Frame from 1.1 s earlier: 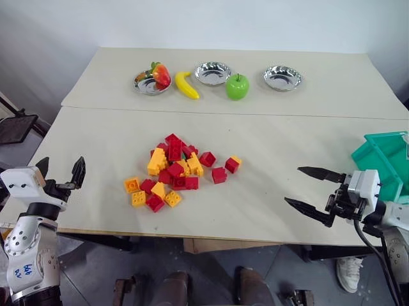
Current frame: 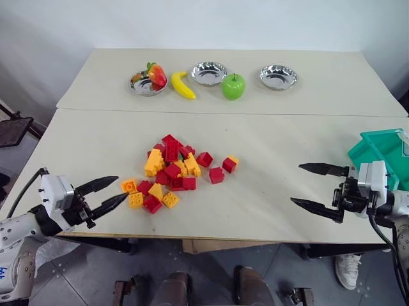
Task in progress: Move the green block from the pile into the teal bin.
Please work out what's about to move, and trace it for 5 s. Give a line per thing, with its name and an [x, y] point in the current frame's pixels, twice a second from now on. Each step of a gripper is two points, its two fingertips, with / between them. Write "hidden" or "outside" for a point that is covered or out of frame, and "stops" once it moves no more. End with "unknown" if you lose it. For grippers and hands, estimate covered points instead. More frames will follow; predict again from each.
green block: [176, 157] [183, 156] [178, 156] [176, 156] [176, 156] [174, 156] [176, 156] [174, 156] [175, 156] [171, 157] [193, 162]
long yellow block: [154, 161] [160, 159] [157, 154] [151, 140] [149, 141] [148, 142] [150, 142] [147, 142] [148, 142] hidden hidden
long red block: [172, 150] [178, 149] [173, 142] [182, 130] [182, 130] [180, 131] [183, 130] [180, 131] [182, 130] [179, 131] hidden
small red block: [159, 149] [165, 148] [162, 145] [160, 133] [162, 130] [161, 130] [163, 130] [160, 130] [162, 129] hidden hidden
square yellow block: [180, 168] [185, 167] [181, 168] [181, 168] [181, 168] [179, 168] [181, 168] [179, 168] [183, 168] [190, 167] [192, 167]
stepped yellow block: [192, 165] [198, 164] [194, 164] [194, 164] [194, 165] [192, 165] [194, 165] [192, 165] [197, 163] [203, 161] [205, 160]
left gripper: [119, 177]/[128, 193] [164, 196]/[168, 201] [183, 160]/[187, 163] [179, 139]/[182, 142] [170, 167]/[175, 172] [115, 160]/[125, 170] [107, 162]/[126, 182] [159, 140]/[169, 162] [171, 150]/[176, 166] [171, 150]/[176, 163] [194, 148]/[198, 164]
right gripper: [298, 166]/[290, 198] [289, 164]/[281, 196] [277, 154]/[267, 187] [275, 154]/[264, 186] [275, 158]/[265, 190] [275, 157]/[267, 190] [276, 157]/[269, 190] [277, 158]/[269, 190] [277, 161]/[268, 193] [278, 160]/[268, 191] [293, 163]/[279, 193]

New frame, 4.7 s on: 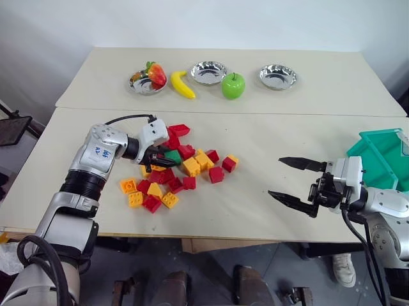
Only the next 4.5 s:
green block: [172, 157] [208, 166] [244, 174] [272, 180] [273, 181] [274, 181] [279, 177] [405, 142] hidden hidden
left gripper: [172, 150]/[177, 163] [209, 146]/[212, 165] [246, 142]/[246, 167] [258, 135]/[254, 168] [230, 147]/[230, 180] [203, 158]/[205, 192] [185, 163]/[190, 198] [213, 139]/[221, 172] [199, 141]/[208, 172] [183, 144]/[194, 173]
right gripper: [278, 159]/[268, 191] [304, 165]/[287, 194] [330, 171]/[306, 198] [351, 177]/[324, 202] [323, 176]/[305, 197] [296, 175]/[285, 192] [280, 170]/[275, 184] [407, 138]/[399, 146] [395, 130]/[370, 144] [368, 130]/[337, 150]

